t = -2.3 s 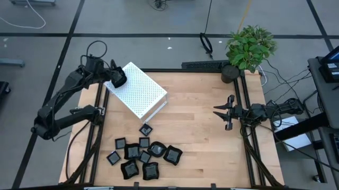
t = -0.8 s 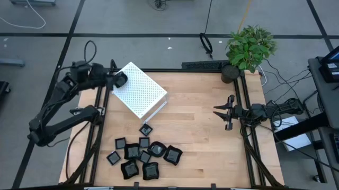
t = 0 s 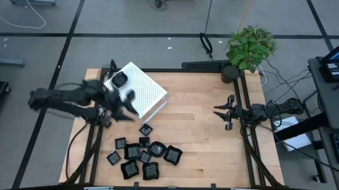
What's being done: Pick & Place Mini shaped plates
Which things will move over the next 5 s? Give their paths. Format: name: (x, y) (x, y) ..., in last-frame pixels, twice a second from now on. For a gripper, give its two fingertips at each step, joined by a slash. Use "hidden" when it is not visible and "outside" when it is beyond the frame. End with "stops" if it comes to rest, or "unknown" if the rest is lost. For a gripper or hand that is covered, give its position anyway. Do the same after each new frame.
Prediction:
robot's left gripper: (140, 117)/(136, 122) (166, 146)/(162, 153) (160, 137)/(160, 148) (157, 142)/(157, 151) (157, 141)/(158, 150) (159, 140)/(160, 149) (157, 143)/(157, 149) stops

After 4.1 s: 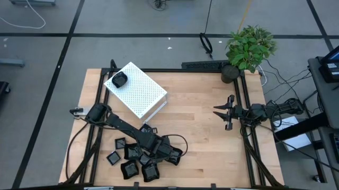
robot's left gripper: (157, 145)/(157, 146) (157, 145)/(157, 146) (157, 145)/(157, 146) (156, 142)/(156, 143) (158, 136)/(158, 138) (157, 141)/(157, 147) (158, 141)/(158, 148) (156, 140)/(157, 147) (156, 140)/(157, 146) (157, 134)/(157, 141) (155, 133)/(156, 140)

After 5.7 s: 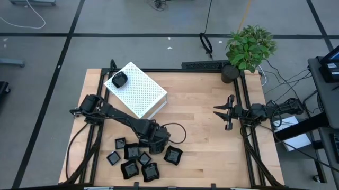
black rounded mini plate: (156, 146) (157, 146) (156, 138) (152, 125) (144, 109) (132, 87) (124, 76) (121, 76) (120, 77) (121, 79) (121, 80)
robot's left gripper: (157, 138)/(157, 139) (158, 138)/(158, 139) (159, 131)/(159, 131) (150, 115)/(150, 115) (141, 102)/(141, 102) (124, 79)/(124, 79) (116, 70)/(116, 70) (114, 69)/(114, 69) (114, 71)/(114, 71) (113, 73)/(113, 74) (111, 70)/(116, 72)

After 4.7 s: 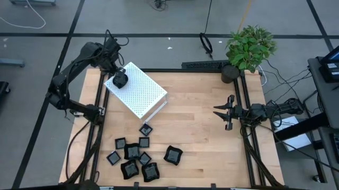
robot's left gripper: (111, 73)/(114, 74) (119, 66)/(123, 69) (112, 87)/(113, 90) (116, 99)/(115, 101) (140, 131)/(137, 133) (151, 152)/(149, 156) (167, 155)/(167, 161) (166, 149)/(169, 155) (166, 147)/(170, 152) stops

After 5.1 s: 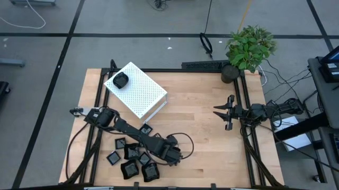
black square mini plate: (173, 155) (173, 156) (175, 158) (175, 158) (175, 158) (175, 158) (175, 158) (172, 150) (169, 140) (162, 123) (145, 89)
robot's left gripper: (166, 146)/(169, 151) (169, 147)/(172, 152) (170, 150)/(173, 157) (168, 149)/(171, 155) (169, 149)/(172, 154) (169, 148)/(172, 154) (169, 148)/(172, 154) (170, 150)/(171, 152) (173, 149)/(173, 149) (159, 112)/(159, 113) (138, 77)/(139, 77)

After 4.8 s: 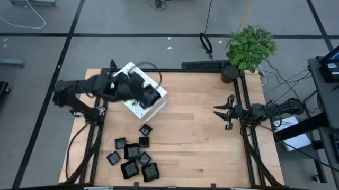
black square mini plate: (150, 96) (137, 79) stops
robot's left gripper: (146, 88)/(146, 88) (130, 69)/(131, 69) (133, 74)/(133, 74) (133, 77)/(133, 77) (131, 75)/(135, 77) (128, 83)/(132, 86) (122, 116)/(124, 120) (129, 146)/(130, 150) (131, 146)/(131, 152) (133, 143)/(133, 148) (132, 142)/(132, 147)

